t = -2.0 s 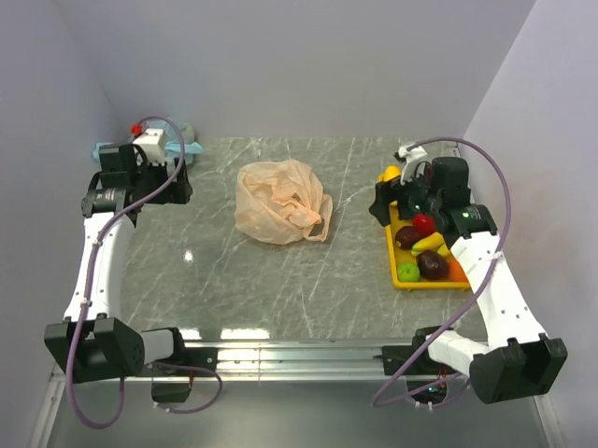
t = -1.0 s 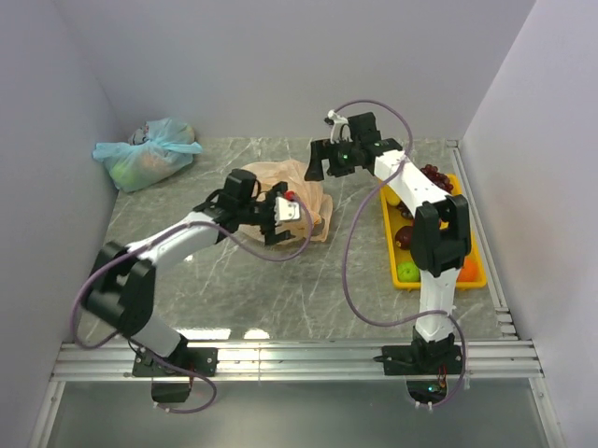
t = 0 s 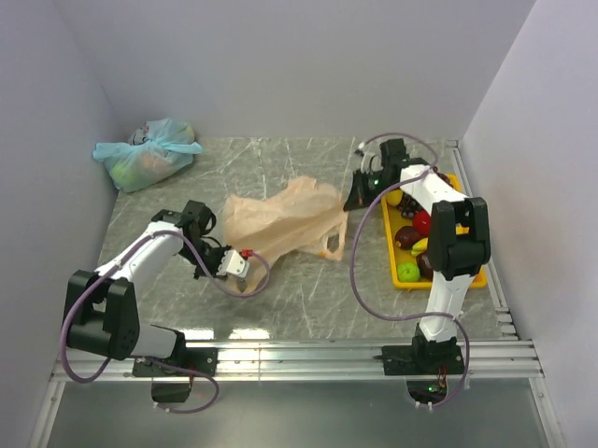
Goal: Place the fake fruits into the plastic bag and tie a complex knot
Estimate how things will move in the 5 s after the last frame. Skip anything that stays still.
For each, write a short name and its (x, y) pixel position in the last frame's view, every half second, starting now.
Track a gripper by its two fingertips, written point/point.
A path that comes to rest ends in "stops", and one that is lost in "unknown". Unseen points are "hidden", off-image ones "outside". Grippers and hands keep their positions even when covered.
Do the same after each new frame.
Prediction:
peach plastic bag: (281, 224) (286, 227) (285, 224) (286, 222) (288, 215) (290, 214) (291, 214) (290, 214) (287, 207) (291, 190) (283, 198)
robot's left gripper: (226, 278)/(226, 278) (225, 214)/(225, 249) (212, 170)/(233, 174) (235, 190)/(255, 183) (234, 191)/(234, 191) (208, 183)/(229, 181) (246, 174)/(265, 202) (282, 212)/(295, 239) (284, 210)/(298, 236) (286, 205)/(286, 205) (286, 194)/(286, 194)
robot's right gripper: (345, 209)/(345, 209) (340, 212)/(356, 206) (331, 145)/(348, 151) (300, 176)/(316, 182) (321, 170)/(321, 170) (310, 166)/(328, 168) (357, 175)/(377, 179) (347, 232)/(367, 237) (345, 238)/(363, 239) (357, 219)/(357, 219) (334, 148)/(354, 142)

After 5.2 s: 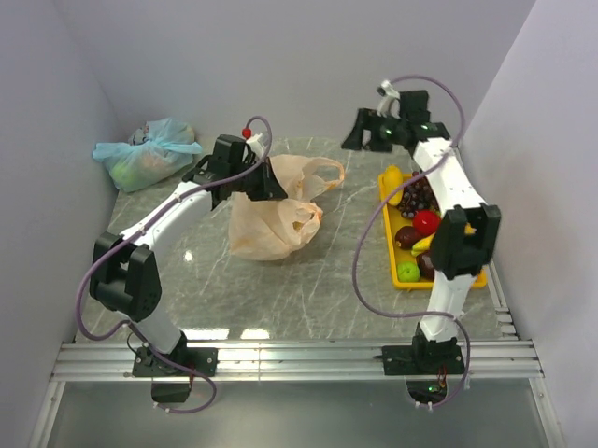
peach plastic bag: (278, 208) (290, 199) (297, 194) (300, 191) (298, 194) (297, 195) (298, 193) (298, 193) (298, 194) (295, 199) (295, 200)
yellow mango: (392, 185) hidden hidden (392, 185) (392, 185) (393, 185) (393, 187) (388, 187) (374, 184) (325, 199) (310, 202)
robot's left gripper: (287, 196)/(287, 196) (294, 190)/(294, 190) (277, 186)/(277, 186) (266, 193)/(266, 193) (267, 195)/(267, 195) (269, 194)/(269, 194) (271, 193)/(271, 193) (271, 193)/(271, 193) (272, 189)/(272, 189) (278, 190)/(278, 190) (274, 198)/(274, 198)
robot's right gripper: (342, 145)/(362, 147) (328, 205)/(344, 219) (332, 202)/(332, 202) (329, 193)/(335, 192) (361, 184)/(381, 182) (398, 163)/(422, 163) (381, 178)/(402, 179) (383, 187)/(400, 188) (369, 183)/(385, 182) (308, 206)/(321, 203) (307, 195)/(326, 186)

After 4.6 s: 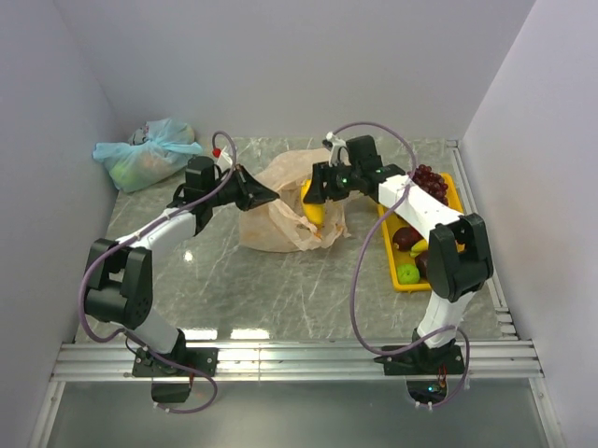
red grape bunch: (428, 186) (428, 186) (428, 186) (428, 186) (427, 187) (433, 188) (414, 188) (358, 202) (316, 201) (301, 201) (289, 206)
robot's right gripper: (304, 200)/(318, 197) (323, 195)/(341, 189) (426, 161)/(452, 166) (432, 172)/(459, 176) (422, 187)/(444, 191) (433, 191)/(433, 191) (440, 169)/(442, 169) (352, 208)/(354, 206) (311, 192)/(314, 190) (273, 191)/(293, 190) (350, 191)/(370, 186)

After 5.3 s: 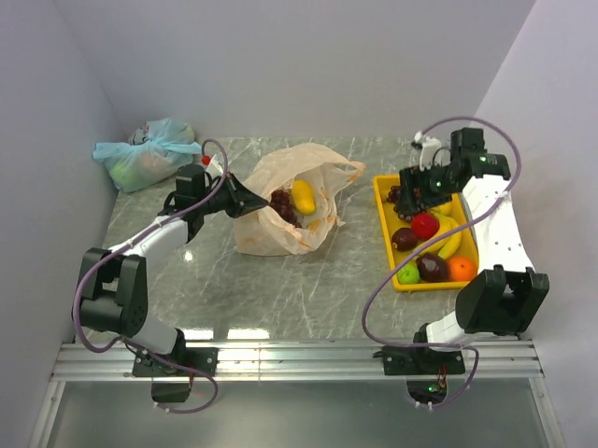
dark red plum: (405, 239) (405, 239) (404, 234) (386, 202) (302, 202) (291, 209) (289, 192) stops
green apple: (407, 273) (407, 273) (406, 273) (406, 273) (406, 273) (406, 273) (406, 273) (406, 273) (406, 273) (406, 273) (398, 251)
robot's right gripper: (397, 210)/(418, 204) (399, 239)/(421, 231) (394, 250)/(412, 243) (382, 193)/(400, 186) (292, 218)/(305, 208) (286, 198)/(305, 190) (296, 207)/(317, 197) (375, 247)/(394, 233) (400, 276)/(414, 263) (400, 282)/(414, 268) (398, 263)/(410, 252)

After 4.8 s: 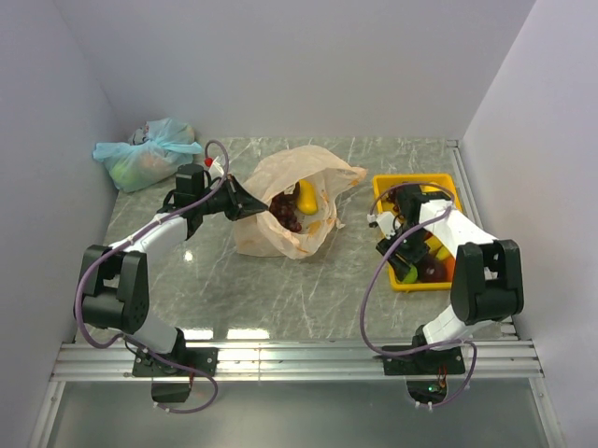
green apple: (406, 273) (371, 236) (306, 232) (290, 231) (289, 236) stops
yellow banana bunch: (440, 239) (435, 238) (435, 238) (435, 238) (435, 238) (435, 238) (435, 239) (430, 239) (443, 232) (404, 197) (353, 206)
robot's left gripper: (268, 207)/(268, 207) (268, 207)/(268, 207) (270, 195)/(270, 195) (269, 197)/(269, 197) (269, 204)/(269, 204) stops
robot's right gripper: (400, 279)/(412, 267) (378, 217)/(391, 207) (283, 226)/(299, 212) (333, 206)/(353, 194) (430, 218)/(454, 217) (445, 215)/(465, 215) (435, 218)/(454, 217) (433, 223)/(444, 222) (446, 215)/(453, 213) (405, 182)/(409, 179) (307, 206)/(309, 202)

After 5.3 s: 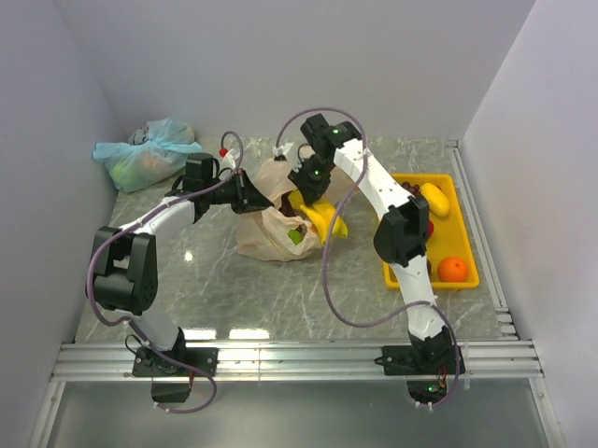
red grape bunch: (286, 212) (288, 214) (283, 207) (280, 202) (281, 204) (282, 207) (282, 207) (282, 207) (282, 207) hidden (278, 197)
green apple: (292, 239) (294, 243) (283, 241) (271, 241) (267, 244) (266, 245) (266, 245) (266, 245) (266, 245) hidden hidden
yellow banana bunch: (318, 214) (315, 203) (302, 203) (297, 210) (298, 216) (298, 219) (298, 219) (298, 219) (299, 217) (300, 213) (299, 210)
red apple: (420, 228) (420, 228) (420, 228) (420, 228) (420, 228) (420, 228) (420, 227) (377, 201) (310, 191) (282, 212) (281, 222)
robot's left gripper: (274, 206)/(274, 206) (275, 215)/(275, 215) (272, 203)/(272, 203) (268, 194)/(268, 194) (268, 197)/(268, 197) (271, 204)/(271, 204) (272, 203)/(272, 203) (272, 202)/(272, 202) (273, 196)/(273, 196) (265, 187)/(265, 187) (262, 189)/(262, 189)
robot's right gripper: (308, 205)/(310, 202) (307, 185)/(311, 183) (298, 186)/(302, 185) (271, 195)/(293, 187) (343, 193)/(359, 183) (411, 218)/(438, 212) (413, 232)/(438, 227) (397, 205)/(417, 201) (297, 205)/(312, 196) (267, 229)/(284, 217) (319, 202)/(335, 184)

